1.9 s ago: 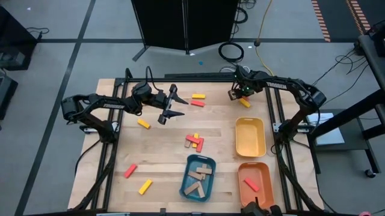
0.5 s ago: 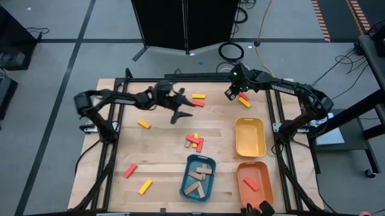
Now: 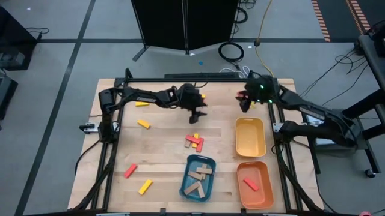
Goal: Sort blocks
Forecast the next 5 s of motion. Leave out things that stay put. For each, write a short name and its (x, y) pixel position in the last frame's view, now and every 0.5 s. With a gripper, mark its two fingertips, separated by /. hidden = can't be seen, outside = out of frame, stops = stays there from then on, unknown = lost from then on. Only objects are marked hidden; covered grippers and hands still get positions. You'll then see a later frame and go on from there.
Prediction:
robot's left gripper: (208, 106)/(208, 114) (199, 105)/(200, 112) (196, 100)/(197, 107) (193, 99)/(193, 106) (192, 99)/(191, 106) (194, 99)/(193, 105) (199, 102)/(199, 109) (203, 101)/(202, 108) (196, 99)/(196, 106) (196, 98)/(195, 105) (196, 97)/(194, 103)
robot's right gripper: (235, 97)/(238, 94) (234, 107)/(235, 103) (233, 107)/(235, 103) (233, 108)/(234, 103) stops

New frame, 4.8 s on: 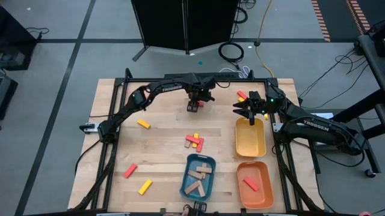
robot's left gripper: (196, 97)/(194, 104) (197, 96)/(195, 102) (198, 96)/(197, 103) (200, 97)/(197, 103) (204, 99)/(202, 105) (198, 97)/(199, 103) (185, 100)/(186, 106) (196, 105)/(197, 112) (200, 105)/(200, 113) stops
robot's right gripper: (233, 110)/(233, 106) (233, 110)/(233, 106) (233, 110)/(233, 106) (233, 110)/(233, 106) (233, 110)/(233, 106) (233, 111)/(234, 107) (240, 98)/(243, 95) (240, 93)/(243, 90) (239, 92)/(243, 89) (238, 96)/(243, 93) (240, 97)/(247, 91)

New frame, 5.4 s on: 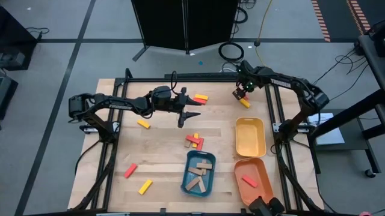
red block: (243, 96) (242, 95) (242, 95) (242, 95) (241, 95) (239, 94) (237, 95) (231, 98) (226, 101) (223, 104) (223, 106)
robot's left gripper: (201, 105)/(201, 114) (201, 105)/(201, 114) (202, 106)/(201, 115) (202, 107)/(201, 116) (203, 109)/(202, 118) (204, 111)/(202, 119) (215, 112)/(215, 120) (224, 105)/(225, 111) (224, 100)/(225, 107) stops
robot's right gripper: (240, 94)/(246, 88) (239, 98)/(246, 94) (238, 100)/(245, 95) (238, 99)/(244, 96) (241, 98)/(242, 97) (242, 89)/(243, 88) (237, 100)/(237, 100) (232, 109)/(232, 108) (228, 105)/(228, 104) (223, 105)/(223, 104) (223, 107)/(223, 105)

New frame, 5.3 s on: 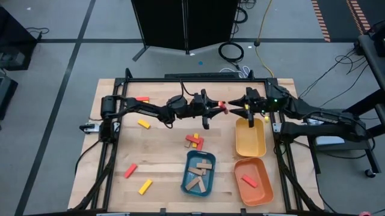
red block: (223, 107) (233, 138) (243, 169) (249, 181) (248, 187) (246, 189) stops
robot's left gripper: (225, 105)/(225, 108) (225, 143)/(225, 148) (246, 172)/(245, 176) (252, 178)/(251, 182) (253, 169)/(250, 184) (209, 158)/(206, 173) (157, 147)/(161, 160) (132, 159)/(141, 168) (127, 164)/(135, 173) (129, 164)/(135, 172) (130, 168)/(134, 174)
robot's right gripper: (229, 110)/(229, 105) (240, 114)/(241, 109) (241, 115)/(241, 111) (241, 115)/(241, 111) (241, 117)/(242, 113) (242, 121)/(242, 117) stops

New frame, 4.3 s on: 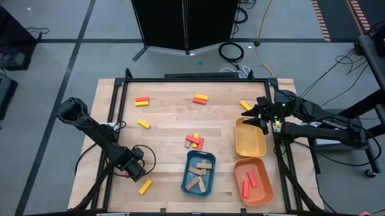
red block: (130, 170) (130, 170) (131, 170) hidden (197, 157) (226, 158) (250, 167) (251, 172) (244, 175) stops
robot's left gripper: (127, 163)/(134, 172) (129, 166)/(135, 174) (133, 169)/(134, 171) (153, 164)/(154, 167) (199, 156)/(199, 159) (228, 157)/(228, 160) (253, 168)/(253, 171) (253, 170)/(254, 174) (253, 168)/(253, 177) (204, 127)/(204, 136) (170, 95)/(171, 103)

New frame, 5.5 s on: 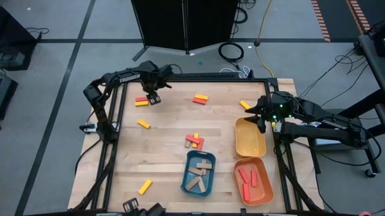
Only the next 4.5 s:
red block: (142, 99) (142, 99) (142, 99) (142, 99) (142, 100) (148, 99) (182, 105) (215, 134) (236, 156) (246, 163)
robot's left gripper: (146, 91)/(149, 97) (143, 93)/(143, 99) (142, 94)/(143, 100) (143, 94)/(143, 100) (143, 98)/(143, 104) (144, 99)/(145, 101) (186, 97)/(186, 99) (220, 139)/(219, 142) (237, 151)/(235, 154) (250, 170)/(248, 173)
robot's right gripper: (244, 119)/(245, 114) (243, 117)/(245, 112) (243, 116)/(244, 111) (243, 116)/(244, 111) (243, 116)/(244, 111) (243, 116)/(244, 111) (242, 114)/(243, 109) (242, 111)/(243, 106) (242, 106)/(244, 101) (243, 108)/(245, 102)

